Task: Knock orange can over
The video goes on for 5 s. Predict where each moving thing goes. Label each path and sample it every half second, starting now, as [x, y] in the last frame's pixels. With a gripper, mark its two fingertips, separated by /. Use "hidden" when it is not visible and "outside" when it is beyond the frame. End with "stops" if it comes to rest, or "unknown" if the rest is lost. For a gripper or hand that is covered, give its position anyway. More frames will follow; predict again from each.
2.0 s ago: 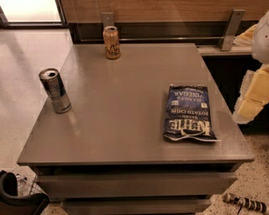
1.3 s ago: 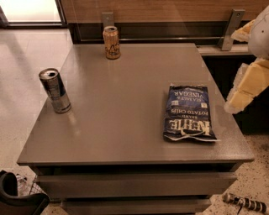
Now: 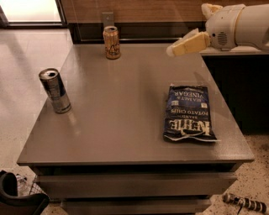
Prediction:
robot gripper: [169, 52]/[204, 7] [160, 48]/[194, 8] [150, 44]/[185, 8] [132, 36]/[164, 8] [123, 34]/[154, 11] [113, 38]/[142, 18] [108, 42]/[135, 23] [103, 40]/[122, 28] [101, 39]/[115, 30] [100, 38]/[111, 31] [100, 38]/[108, 32]

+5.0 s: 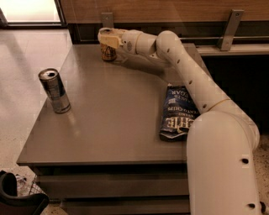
orange can: [108, 45] [108, 45] [108, 45] [121, 36] [133, 28] [135, 27] [133, 34] [131, 42] [127, 50] [118, 55] [111, 58]
robot gripper: [100, 38]/[108, 32] [100, 38]/[108, 32] [100, 38]/[108, 32] [112, 29]/[120, 23] [122, 22]/[129, 16] [123, 22]/[130, 16] [119, 29]/[126, 22] [117, 40]/[123, 32] [113, 50]/[120, 41] [105, 57]/[111, 48] [99, 61]/[105, 52]

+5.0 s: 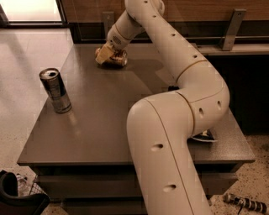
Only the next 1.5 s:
robot gripper: [99, 61]/[105, 52] [99, 62]/[105, 52] [97, 64]/[106, 50] [96, 66]/[106, 48]

